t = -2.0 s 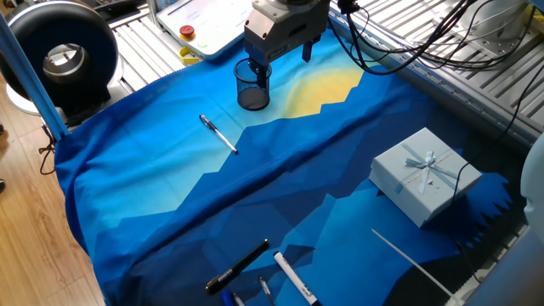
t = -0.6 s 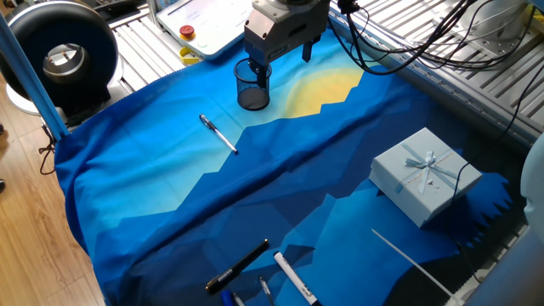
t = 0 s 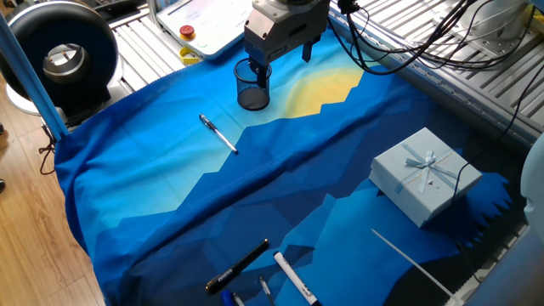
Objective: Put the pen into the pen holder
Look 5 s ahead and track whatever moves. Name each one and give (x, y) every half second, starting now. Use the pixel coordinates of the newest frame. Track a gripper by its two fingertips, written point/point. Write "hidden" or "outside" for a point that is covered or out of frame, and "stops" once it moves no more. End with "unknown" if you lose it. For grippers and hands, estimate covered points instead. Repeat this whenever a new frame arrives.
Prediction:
gripper: (264, 84)/(307, 61) (264, 84)/(307, 61) (292, 76)/(295, 75) (295, 78)/(299, 76) (294, 79)/(297, 77) (292, 80)/(296, 79) (299, 79)/(303, 78) (295, 72)/(298, 71) (290, 71)/(294, 70) (294, 73)/(297, 72) (297, 64)/(299, 63)

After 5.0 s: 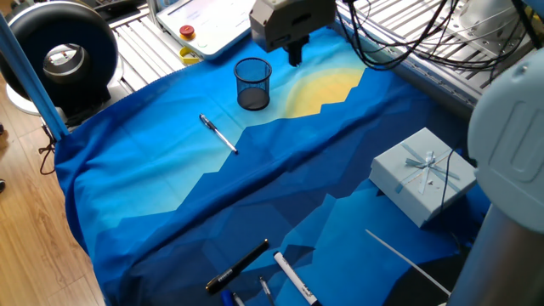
gripper: (297, 65)/(300, 63) (280, 65)/(283, 64) (282, 62)/(285, 61) (278, 57)/(281, 56) (260, 53)/(263, 51) (231, 56)/(234, 55) (203, 65)/(215, 61) (192, 75)/(211, 67) (200, 76)/(208, 71) (212, 76)/(220, 71) (220, 80)/(228, 74)

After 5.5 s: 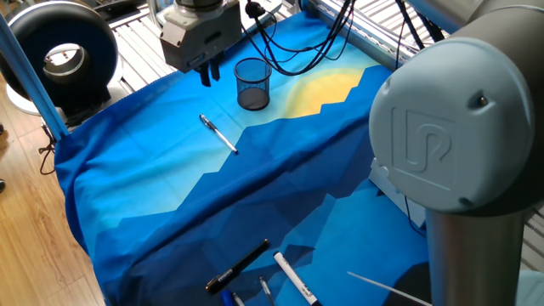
gripper: (210, 84)/(218, 79) (211, 86)/(220, 81) (206, 94)/(215, 90) (207, 109)/(216, 104) (203, 125)/(219, 115) (213, 132)/(229, 123) (222, 135)/(230, 130) (224, 139)/(232, 135) (222, 145)/(237, 135) (227, 144)/(234, 140) (226, 146)/(233, 141)

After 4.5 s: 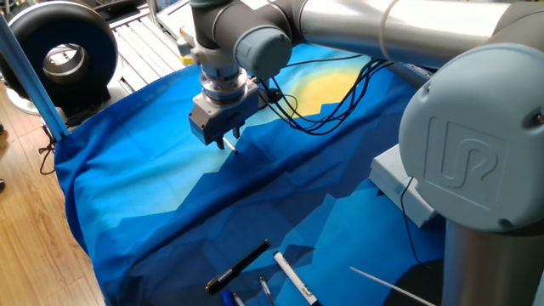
clear pen with black cap: (218, 134) (218, 134) (218, 134) (218, 134) (218, 133) (216, 130) (218, 122) (224, 103) (224, 86) (225, 71) (226, 56)
gripper: (227, 144)/(234, 140) (226, 146)/(233, 141) (225, 146)/(233, 141) (228, 145)/(231, 143) (228, 145)/(230, 143) (227, 141)/(230, 139) (231, 130)/(233, 129) (236, 115)/(239, 114) (238, 92)/(241, 91) (239, 72)/(242, 71) (237, 64)/(240, 63)

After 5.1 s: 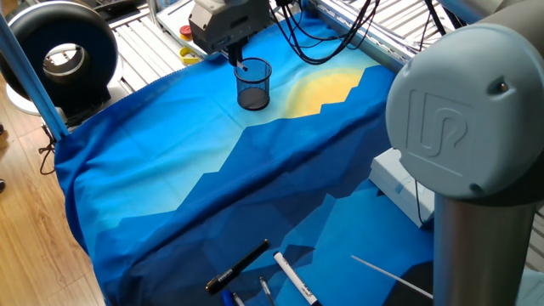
clear pen with black cap: (226, 54) (226, 53) (230, 54) (230, 54) (227, 52) (225, 51) (223, 52) (222, 51) (219, 51) stops
gripper: (237, 64)/(240, 62) (239, 64)/(242, 62) (241, 64)/(244, 62) (241, 64)/(243, 62) (238, 61)/(241, 59) (235, 59)/(238, 58) (234, 60)/(236, 58) (233, 59)/(235, 58) (229, 59)/(232, 58) (223, 58)/(225, 56) (225, 59)/(227, 57)

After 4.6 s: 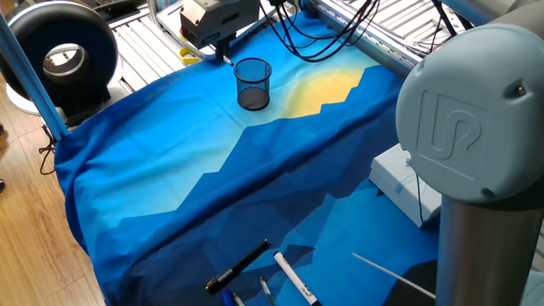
clear pen with black cap: (214, 49) (218, 51) (229, 52) (247, 55) (265, 54) (283, 60) (295, 71) (291, 73) (282, 75) (282, 80) (284, 75)
gripper: (223, 58)/(225, 56) (225, 59)/(227, 57) (238, 61)/(240, 59) (262, 63)/(263, 61) (284, 61)/(286, 59) (301, 67)/(303, 65) (312, 79)/(314, 78) (309, 80)/(311, 78) (295, 80)/(297, 78) (297, 87)/(299, 85) (299, 79)/(301, 78)

